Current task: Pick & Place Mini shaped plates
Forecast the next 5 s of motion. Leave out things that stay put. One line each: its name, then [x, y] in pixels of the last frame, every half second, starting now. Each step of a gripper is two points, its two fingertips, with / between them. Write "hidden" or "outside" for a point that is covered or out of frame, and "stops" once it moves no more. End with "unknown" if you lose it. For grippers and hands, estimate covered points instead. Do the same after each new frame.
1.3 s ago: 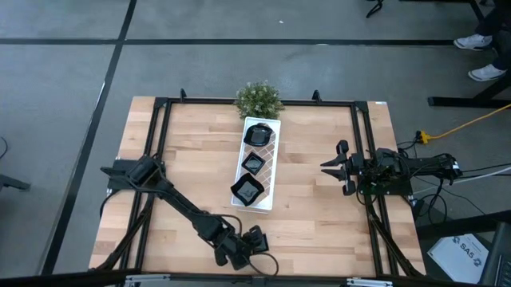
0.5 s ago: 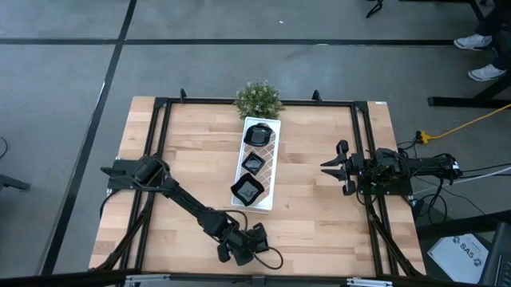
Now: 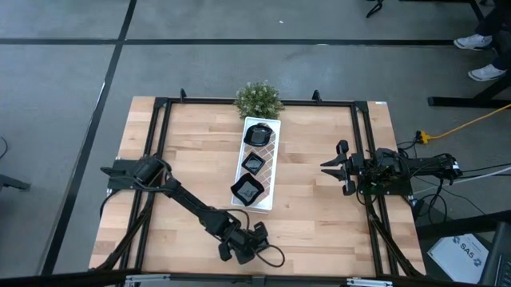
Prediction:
small black square plate: [258, 242] [256, 243] [254, 243] [251, 241] [244, 231] [243, 213] [247, 184] [252, 154] [254, 138] [254, 136] [254, 147]
robot's left gripper: [254, 248]/[253, 249] [254, 249]/[254, 249] [253, 247]/[253, 247] [247, 250]/[247, 250] [236, 239]/[236, 239] [236, 223]/[236, 223] [241, 192]/[241, 192] [247, 161]/[247, 161] [248, 146]/[248, 146] [248, 139]/[248, 139] [253, 154]/[253, 154]

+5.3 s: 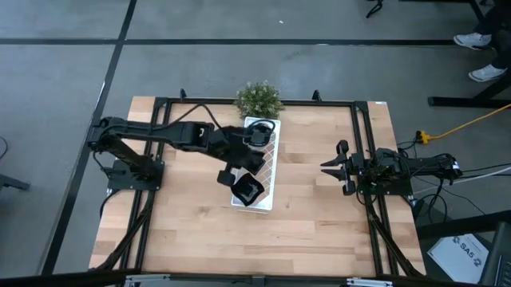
robot's left gripper: [252, 163]/[252, 163] [250, 168]/[250, 168] [252, 167]/[251, 168] [251, 158]/[249, 163] [230, 164]/[228, 169] [215, 175]/[213, 181] [209, 177]/[208, 182] [206, 172]/[205, 177] [201, 172]/[200, 177] stops

